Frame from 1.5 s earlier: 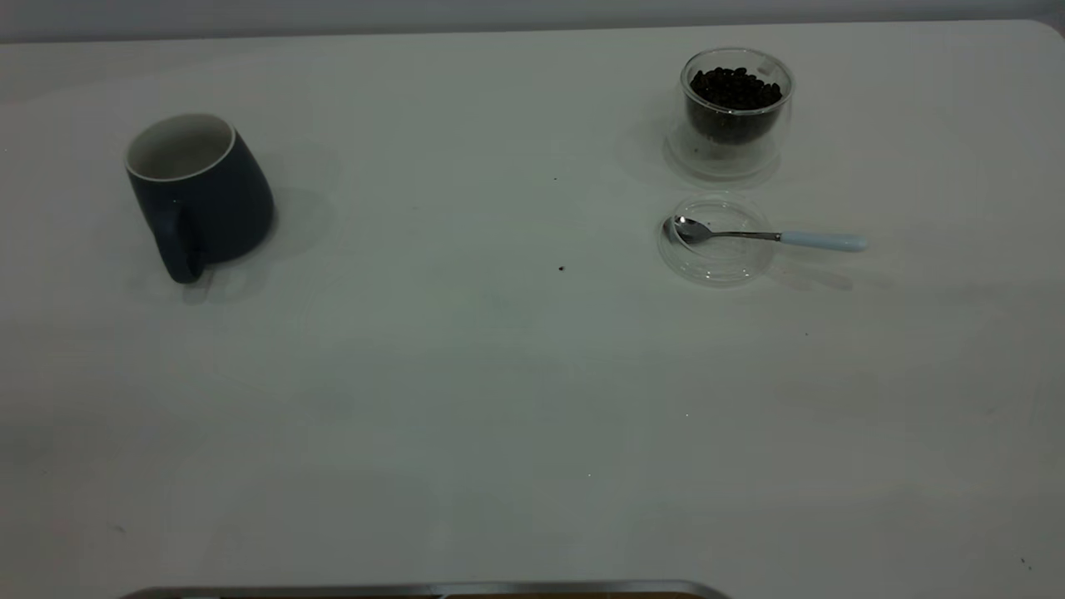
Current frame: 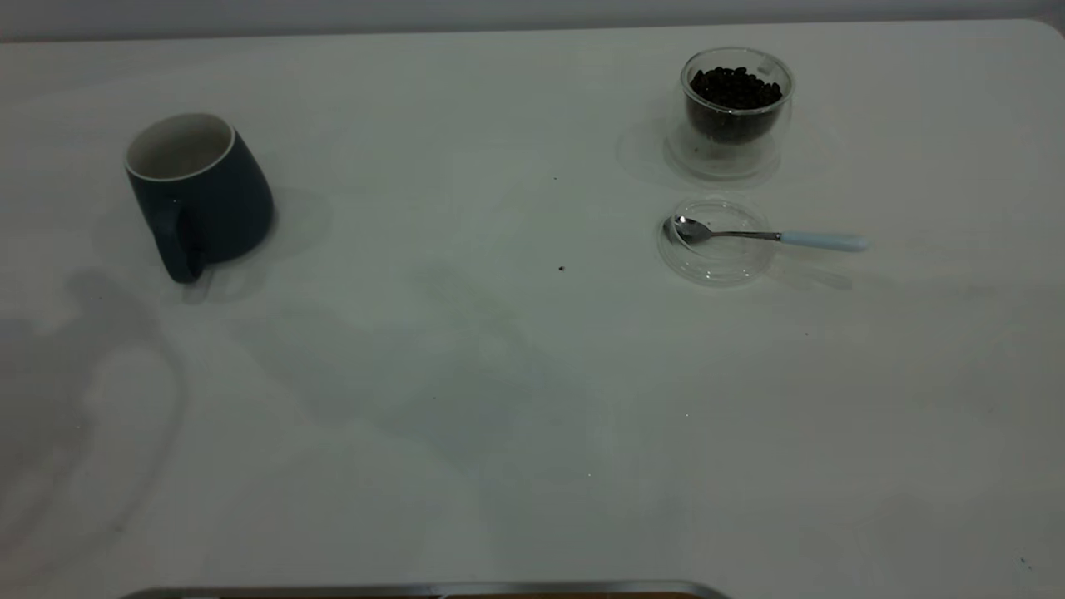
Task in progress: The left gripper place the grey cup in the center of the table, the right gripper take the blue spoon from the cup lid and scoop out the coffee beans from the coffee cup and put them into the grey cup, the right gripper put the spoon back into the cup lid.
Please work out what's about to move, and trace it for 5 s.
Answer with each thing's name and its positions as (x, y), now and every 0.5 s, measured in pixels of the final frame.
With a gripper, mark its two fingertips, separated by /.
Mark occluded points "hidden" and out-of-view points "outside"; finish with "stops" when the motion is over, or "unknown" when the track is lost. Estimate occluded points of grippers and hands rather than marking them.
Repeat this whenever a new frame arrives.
dark grey mug: (200, 195) (204, 194) (208, 193) (392, 188) (459, 175) (469, 173) stops
robot's left gripper: outside outside/(18, 141) (123, 150)/(130, 209) (325, 126)/(329, 189) (400, 81)/(416, 145) outside outside outside outside outside outside

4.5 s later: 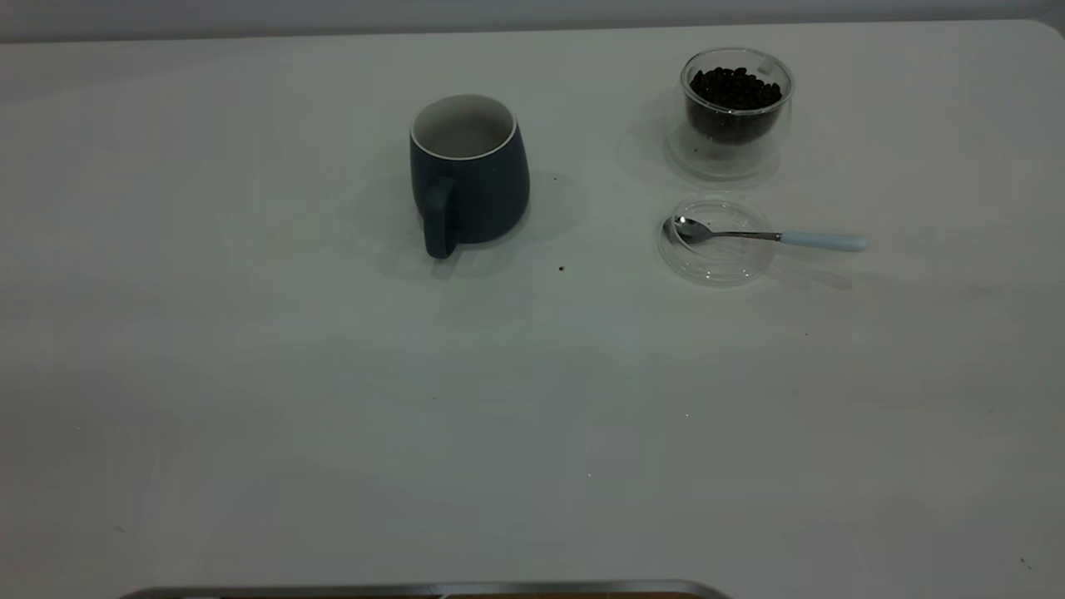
robot's right gripper: outside outside outside outside outside (1022, 35)/outside (903, 82)/(962, 142) (865, 187)/(905, 250) (832, 219)/(859, 280) (819, 213)/(843, 272) (817, 192)/(837, 251)

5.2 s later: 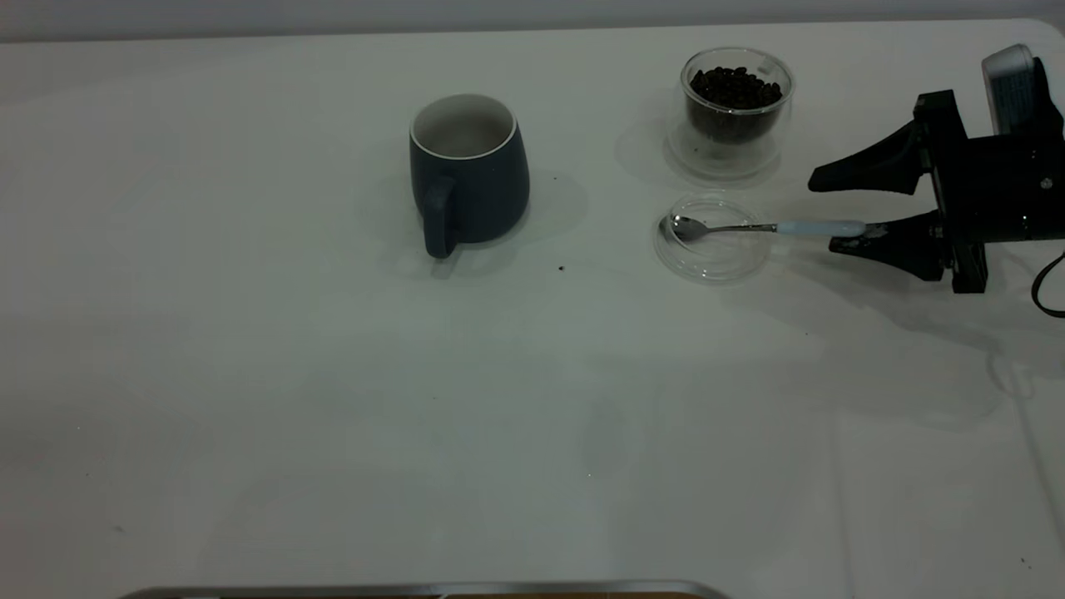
blue-handled spoon: (764, 228) (760, 226) (758, 229) (795, 124) (822, 59) (819, 74) (803, 81) (803, 76) (796, 66) (715, 53) (626, 82)
robot's right gripper: (816, 182)/(835, 241) (818, 196)/(831, 233) (826, 229)/(831, 240) (870, 116)/(875, 127) (916, 44)/(924, 50) (870, 57)/(879, 61) (847, 66)/(856, 72) (860, 67)/(866, 77) (873, 64)/(875, 76) (821, 40)/(822, 52) (676, 83)/(680, 95)

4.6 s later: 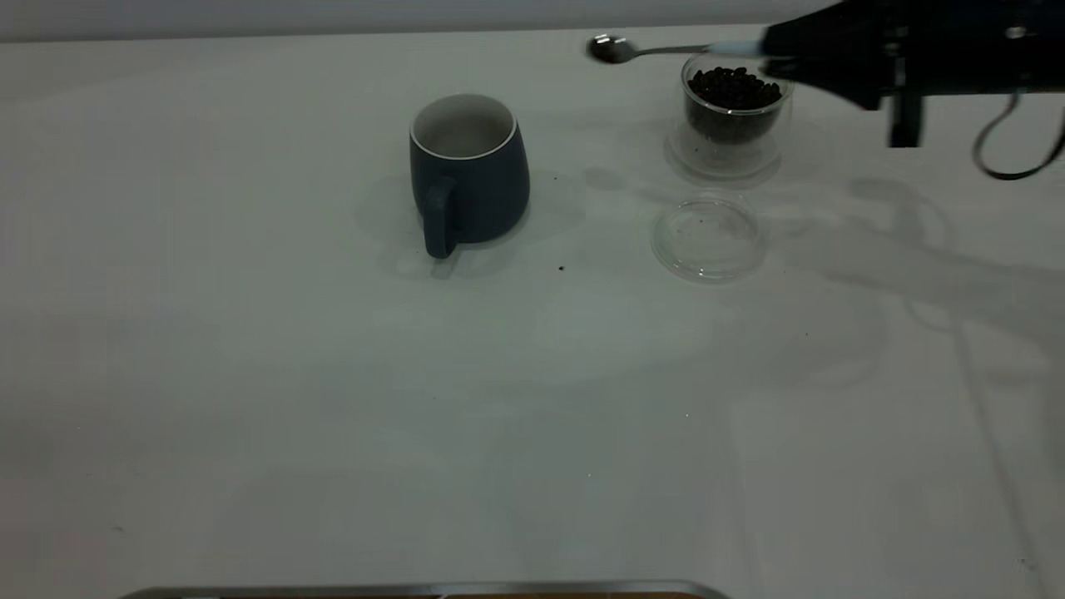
blue-handled spoon: (692, 50) (600, 95) (559, 109) (558, 98) (579, 17) (785, 109) (794, 198) (777, 208) (771, 215) (764, 222) (765, 231)
robot's right gripper: (773, 49)/(775, 62) (656, 93)/(659, 106) (626, 83)/(631, 94) (625, 91)/(631, 92) (660, 14)/(665, 21) (868, 86)/(875, 98) (862, 181)/(867, 192) (842, 197)/(847, 207) (816, 196)/(827, 217) (803, 173)/(834, 234) (812, 199)/(844, 249)

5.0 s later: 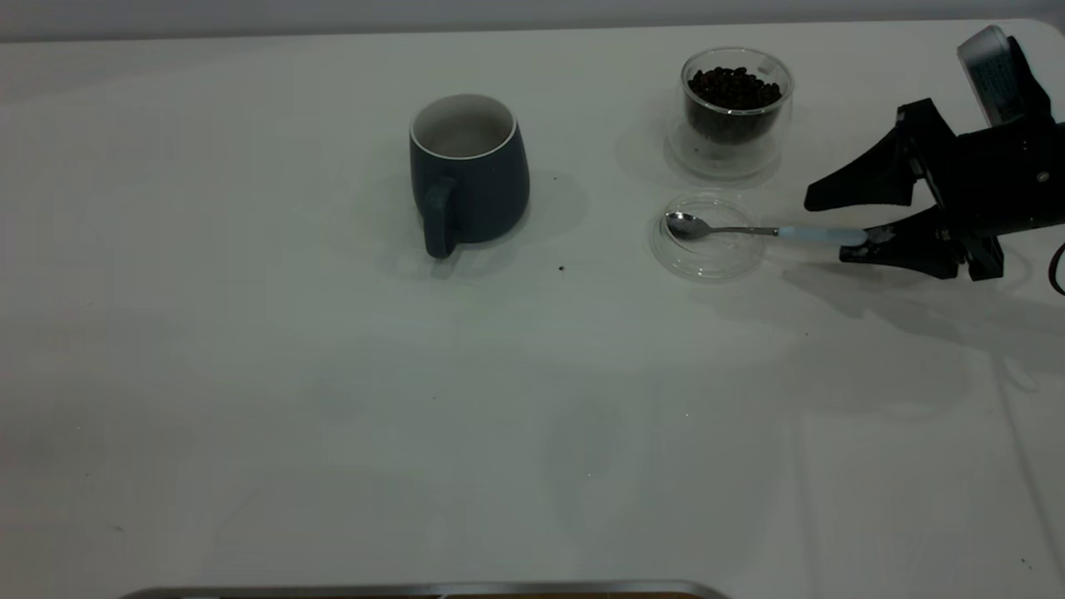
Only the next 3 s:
robot's right gripper: (812, 198)/(844, 248) (842, 189)/(879, 234) outside outside outside outside outside

